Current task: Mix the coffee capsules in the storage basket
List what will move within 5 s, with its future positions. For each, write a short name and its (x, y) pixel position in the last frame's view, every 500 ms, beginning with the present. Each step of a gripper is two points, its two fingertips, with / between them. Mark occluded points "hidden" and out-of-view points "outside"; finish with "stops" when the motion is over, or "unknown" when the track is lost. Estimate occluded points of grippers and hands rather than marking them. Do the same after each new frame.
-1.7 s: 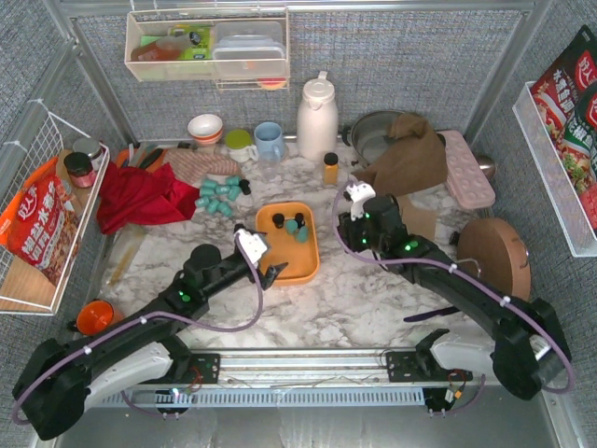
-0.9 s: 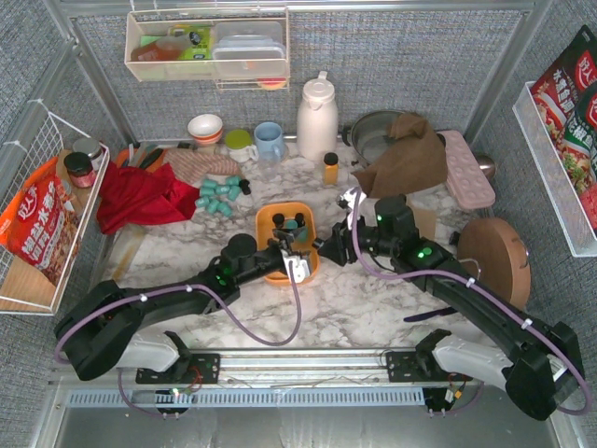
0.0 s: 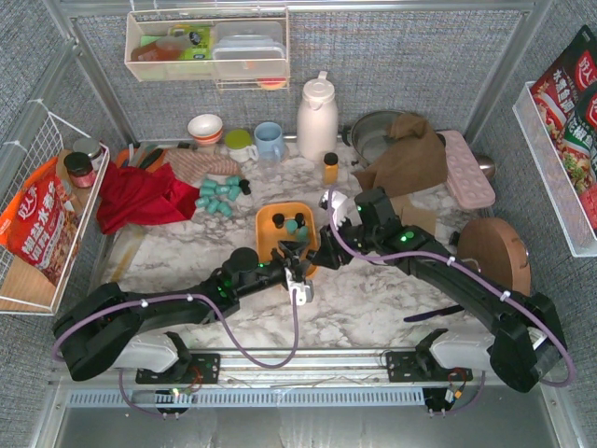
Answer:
black coffee capsule: (311, 255) (310, 256) (309, 257) hidden hidden hidden (285, 243) stops
robot's left gripper: (310, 241)/(313, 259) (314, 247)/(315, 261) (311, 250)/(312, 260) (291, 241)/(296, 250) (278, 219)/(288, 221) (270, 229)/(283, 226) (261, 218)/(276, 213) (209, 213)/(240, 202) (202, 221)/(227, 207) (215, 212)/(230, 201) (220, 213)/(232, 206)
robot's right gripper: (312, 260)/(318, 253) (312, 263)/(318, 255) (308, 268)/(322, 251) (324, 252)/(345, 235) (334, 241)/(359, 227) stops

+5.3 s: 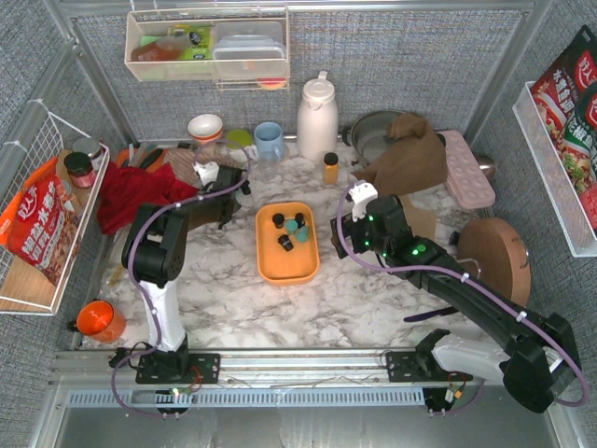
teal coffee capsule: hidden hidden hidden (270, 231) (289, 254) hidden hidden hidden hidden hidden hidden
robot's left gripper: (220, 211)/(229, 206) (218, 210)/(228, 207) (233, 200)/(244, 201) (268, 229)/(277, 236) (289, 250)/(295, 261) (293, 248)/(299, 259) (292, 245)/(299, 256) (291, 243)/(299, 257) (276, 234)/(298, 264) (242, 229)/(273, 245) (210, 235)/(243, 235)
robot's right gripper: (332, 238)/(358, 225) (332, 239)/(358, 225) (332, 239)/(358, 226) (328, 236)/(354, 224) (296, 243)/(318, 231) (282, 250)/(300, 237) (283, 255)/(298, 243) (284, 254)/(293, 247) (283, 250)/(292, 244) (287, 241)/(297, 233) (296, 249)/(307, 239)

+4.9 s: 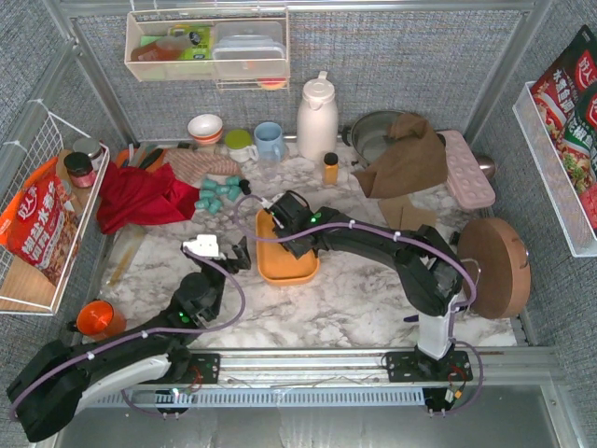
teal coffee capsule: (215, 206) (215, 206) (215, 206) hidden hidden hidden hidden hidden (246, 199) (258, 203) (263, 216)
robot's left gripper: (212, 235)/(245, 235) (196, 234)/(228, 226) (193, 222)/(224, 212) (202, 214)/(223, 208) (204, 209)/(220, 207) (210, 209)/(221, 209) (213, 210)/(222, 210) (221, 206)/(229, 206) (242, 201)/(251, 203) (256, 203)/(265, 210) (259, 217)/(266, 226)
robot's right gripper: (297, 249)/(306, 240) (298, 241)/(315, 225) (334, 222)/(366, 208) (339, 223)/(372, 211) (338, 224)/(371, 211) (338, 224)/(371, 211) (338, 225)/(370, 211) (338, 224)/(370, 211) (335, 226)/(368, 212) (324, 230)/(356, 217) (288, 232)/(315, 217)

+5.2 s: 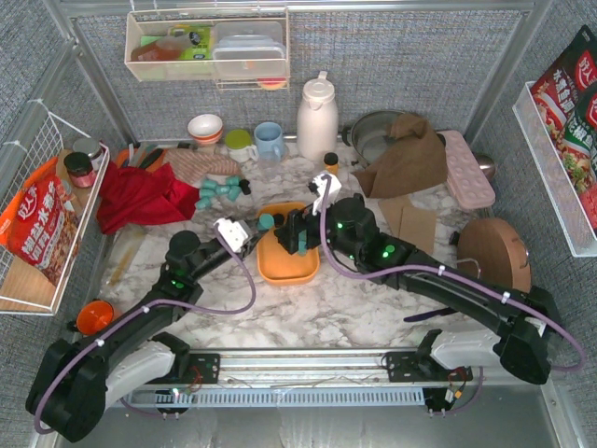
robot's left gripper: (262, 220)/(269, 229) (268, 225)/(274, 235) (271, 227)/(276, 237) (271, 228)/(276, 238) (271, 228)/(276, 238) (262, 213)/(281, 244) (233, 201)/(262, 225) (208, 198)/(243, 214) (203, 198)/(239, 212) (202, 198)/(238, 212) (200, 202)/(236, 211)
robot's right gripper: (275, 229)/(301, 215) (264, 226)/(284, 215) (263, 227)/(276, 219) (264, 229)/(275, 222) (265, 231)/(275, 225) (271, 228)/(282, 222) (284, 234)/(294, 227) (267, 231)/(276, 223) (264, 225)/(278, 215) (267, 220)/(285, 209) (298, 227)/(317, 215)

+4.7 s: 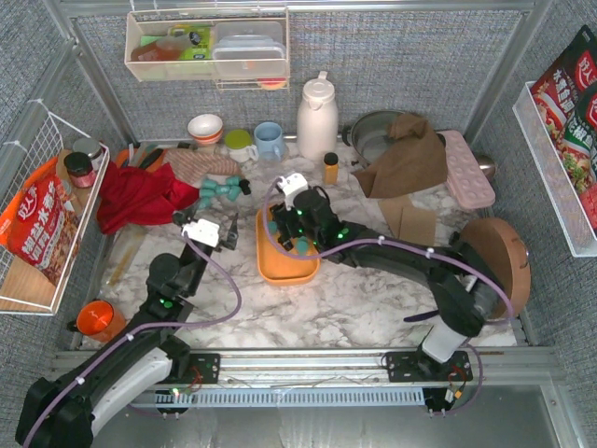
teal coffee capsule: (202, 203) hidden hidden hidden hidden hidden hidden hidden (250, 213) (273, 222) hidden
robot's left gripper: (202, 199)/(237, 212) (181, 196)/(217, 194) (186, 205)/(216, 207) (192, 209)/(211, 215) (192, 205)/(209, 215) (198, 199)/(213, 210) (204, 204)/(213, 212) (204, 212)/(210, 218) (234, 209)/(240, 215) (275, 216)/(279, 227) (289, 231)/(293, 241)
robot's right gripper: (278, 220)/(296, 208) (316, 236)/(335, 224) (322, 236)/(342, 225) (322, 235)/(342, 224) (321, 238)/(340, 227) (320, 240)/(339, 229) (318, 240)/(338, 229) (319, 240)/(338, 229) (318, 235)/(338, 224) (309, 232)/(328, 222) (288, 234)/(306, 227)

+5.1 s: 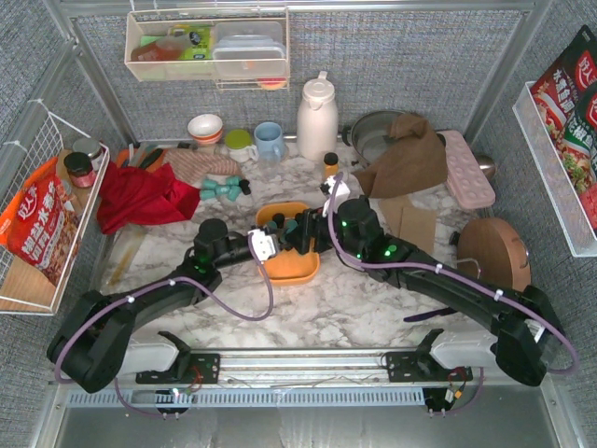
robot's left gripper: (292, 232)/(295, 242) (295, 233)/(298, 244) (295, 234)/(298, 244) (288, 215)/(299, 250) (235, 193)/(267, 206) (180, 197)/(214, 188) (172, 198)/(204, 186) (173, 198)/(204, 186) (173, 198)/(206, 187) (181, 186)/(213, 176) (214, 182)/(234, 180)
robot's right gripper: (286, 236)/(304, 229) (285, 238)/(301, 232) (285, 237)/(295, 233) (291, 233)/(302, 229) (291, 228)/(302, 223) (266, 242)/(276, 236) (264, 239)/(274, 233) (265, 236)/(280, 228) (269, 231)/(286, 222) (304, 233)/(322, 222) (322, 230)/(340, 221)

